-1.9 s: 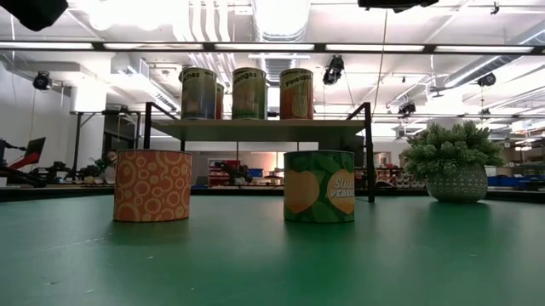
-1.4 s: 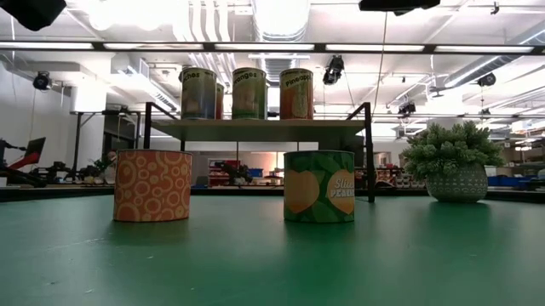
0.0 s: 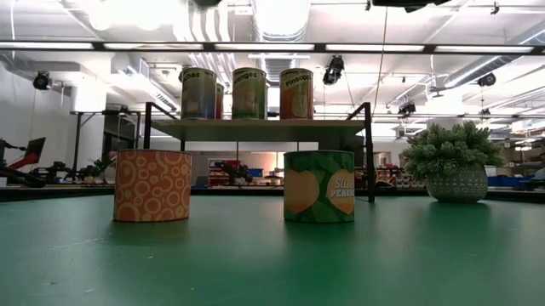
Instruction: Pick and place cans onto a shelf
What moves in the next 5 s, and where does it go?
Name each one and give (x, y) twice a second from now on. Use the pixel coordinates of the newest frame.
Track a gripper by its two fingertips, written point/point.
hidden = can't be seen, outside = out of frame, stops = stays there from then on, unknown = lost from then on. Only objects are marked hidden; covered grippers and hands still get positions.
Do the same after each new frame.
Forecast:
blue cherries can: (207, 0) hidden (307, 29) (297, 61) (290, 86) (288, 92) (289, 94) (290, 96) (281, 53) (271, 9) hidden
pineapple can: (296, 94) (296, 94) (296, 94) (296, 94) (296, 94) (298, 99) (305, 123) (312, 147) (254, 166) (192, 180) (183, 181)
orange can with ring pattern: (152, 185) (152, 185) (152, 185) (152, 185) (152, 185) (152, 185) (152, 185) (152, 185) (142, 185) (132, 185) (132, 185)
green sliced peaches can: (319, 187) (319, 187) (319, 187) (319, 187) (319, 187) (319, 187) (319, 187) (319, 187) (327, 187) (335, 187) (335, 187)
robot's left gripper: outside outside outside (284, 58)/(298, 62) (281, 76)/(294, 77) (279, 77)/(293, 77) (282, 83)/(298, 83) (282, 82)/(296, 83) (307, 47)/(322, 44) outside outside
robot's right gripper: (376, 2)/(376, 2) (377, 4)/(377, 4) (379, 5)/(379, 6) (384, 14)/(384, 14) (385, 17)/(385, 17) (387, 21)/(387, 21) (387, 21)/(387, 21) (387, 21)/(387, 21) (391, 29)/(391, 29) stops

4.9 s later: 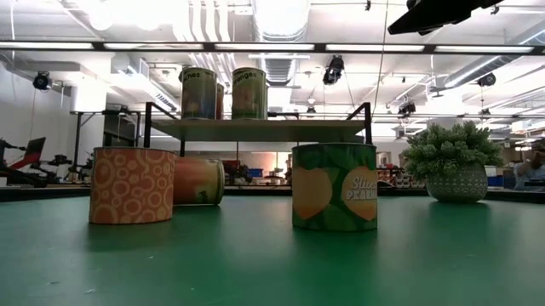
blue cherries can: hidden (236, 7) (249, 107) (252, 142) (251, 156) (250, 167) (250, 167) (250, 167) (250, 167) (251, 167) (255, 166)
robot's left gripper: outside outside (254, 99)/(263, 95) (253, 121)/(262, 126) (249, 126)/(259, 134) (253, 72)/(256, 79) (240, 17)/(230, 4) (208, 65)/(202, 50) (214, 117)/(213, 124) (221, 141)/(220, 148) (224, 149)/(223, 152)
robot's right gripper: (393, 32)/(393, 32) (393, 29)/(393, 29) (394, 25)/(394, 25) (395, 25)/(395, 25) (395, 25)/(395, 25) (394, 25)/(394, 25) (376, 67)/(374, 71) (323, 117)/(323, 126) (288, 153)/(297, 157) (268, 149)/(278, 153) (247, 143)/(262, 148)

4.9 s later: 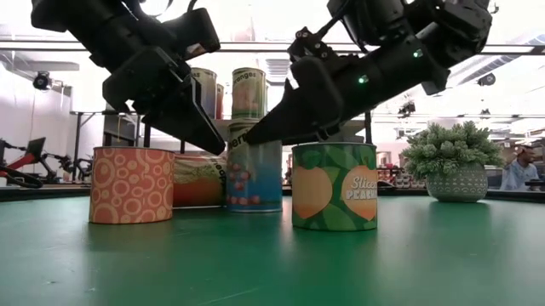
blue cherries can: (255, 167) (256, 166) (269, 140) (282, 114) (293, 93) (292, 96) (291, 99) stops
robot's left gripper: (224, 149)/(223, 152) (222, 140)/(221, 142) (225, 39)/(221, 38) (222, 20)/(221, 20) (222, 25)/(220, 25) (221, 26)/(220, 27) (218, 19)/(218, 22) (212, 17)/(212, 20) (212, 18)/(212, 21) (212, 18)/(212, 21) (208, 27)/(208, 29)
robot's right gripper: (249, 141)/(263, 146) (250, 141)/(260, 146) (304, 43)/(299, 60) (304, 51)/(306, 59) (293, 81)/(293, 89) (292, 84)/(292, 92) (307, 34)/(304, 48) (298, 79)/(298, 80) (295, 92)/(295, 92) (298, 95)/(298, 95) (299, 78)/(300, 78)

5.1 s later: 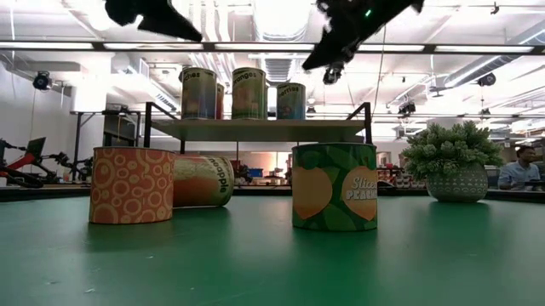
pineapple can: (191, 181) (191, 181) (192, 181) (196, 181) (198, 181) (243, 78) hidden hidden (272, 0) (276, 0) (281, 0)
robot's left gripper: (203, 36)/(203, 38) (175, 110)/(174, 107) (179, 127)/(188, 126) (183, 160)/(192, 172) (181, 181)/(190, 197) (218, 103)/(224, 100) outside outside outside outside outside
robot's right gripper: (304, 70)/(304, 70) (344, 47)/(344, 48) (344, 49)/(344, 49) (345, 50)/(345, 50) (345, 49)/(344, 49) (353, 46)/(353, 46) (359, 14)/(359, 15) (358, 4)/(358, 4) outside/(358, 0) stops

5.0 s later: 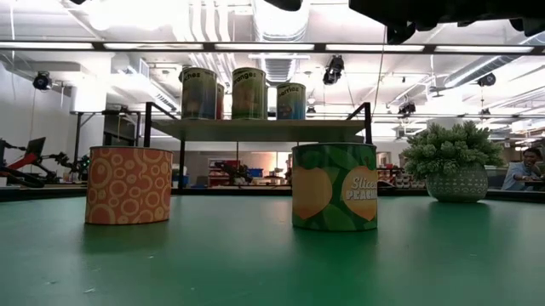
pineapple can: (281, 0) (280, 0) (279, 0) hidden hidden hidden hidden hidden (305, 92) stops
robot's right gripper: (354, 1)/(354, 1) outside/(352, 2) outside/(331, 0) outside outside outside outside/(336, 11) (316, 58)/(317, 68) (296, 96)/(302, 104) (297, 89)/(303, 99) (305, 77)/(312, 91)

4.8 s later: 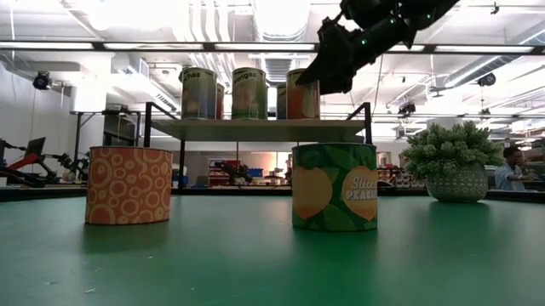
robot's right gripper: (299, 83)/(306, 95) (317, 62)/(321, 77) (331, 96)/(333, 100) (319, 98)/(319, 98) (317, 85)/(317, 85) (333, 45)/(333, 45) (373, 29)/(373, 29) (406, 41)/(395, 52) (387, 98)/(346, 120) (369, 151)/(334, 167) (354, 127)/(324, 148)

